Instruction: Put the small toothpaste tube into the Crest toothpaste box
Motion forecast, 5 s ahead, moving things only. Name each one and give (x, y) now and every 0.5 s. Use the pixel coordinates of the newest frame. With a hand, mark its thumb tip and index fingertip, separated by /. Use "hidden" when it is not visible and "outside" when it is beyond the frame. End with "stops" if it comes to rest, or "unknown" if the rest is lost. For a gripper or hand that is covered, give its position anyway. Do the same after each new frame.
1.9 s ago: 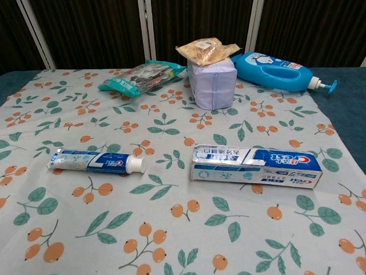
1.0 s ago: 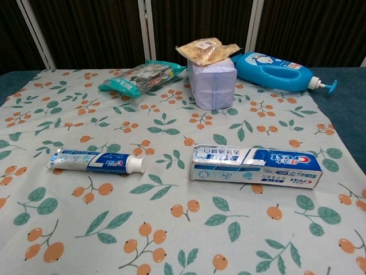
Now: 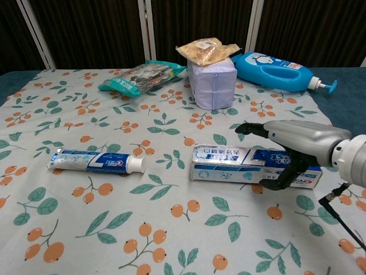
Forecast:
Crest toothpaste box: (256, 166) (259, 170) (282, 153) (305, 134) (321, 121) (324, 120) (332, 113) (343, 107) (348, 107) (350, 102) (351, 101)
small toothpaste tube: (97, 162) (97, 162) (97, 162) (97, 162) (97, 162) (96, 163) (93, 147) (101, 83) (129, 35) (159, 28) (190, 28)
left robot hand: outside outside outside outside (64, 167)/(87, 132) (85, 170)/(97, 149) (86, 155)/(91, 136) (91, 90)/(97, 69) (115, 41)/(122, 20) (144, 33)/(154, 12) (174, 33)/(185, 11)
right robot hand: (261, 182)/(236, 131) (257, 181)/(245, 147) (278, 164)/(266, 126) (301, 145)/(290, 105) (318, 133)/(308, 94) (321, 132)/(310, 93) (329, 125)/(319, 85) (342, 122)/(333, 79) (347, 123)/(338, 78) (350, 119)/(348, 71) (351, 118)/(352, 68)

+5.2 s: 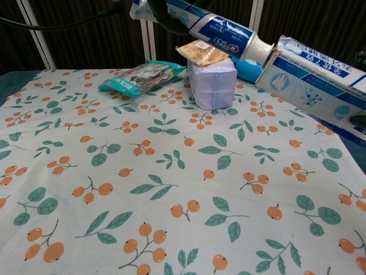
Crest toothpaste box: (351, 103) (351, 99) (334, 61) (327, 25) (337, 8) (346, 10) (350, 10) (356, 31) (358, 49) (361, 92) (361, 135)
small toothpaste tube: (203, 26) (237, 29) hidden hidden hidden hidden hidden hidden hidden hidden hidden
left robot hand: (186, 32)/(197, 9) (222, 37)/(234, 13) outside outside outside outside outside outside outside outside outside
right robot hand: (351, 120)/(352, 69) (352, 116)/(353, 66) (328, 75)/(344, 28) (322, 22)/(341, 3) (334, 1)/(352, 0) outside outside outside outside outside (353, 136)/(363, 92)

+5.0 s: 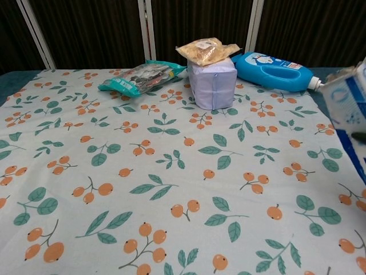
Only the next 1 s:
Crest toothpaste box: (361, 135) (329, 184) (331, 186)
right robot hand: (353, 136)/(363, 92) (315, 193)/(300, 137) (365, 163)/(355, 104)

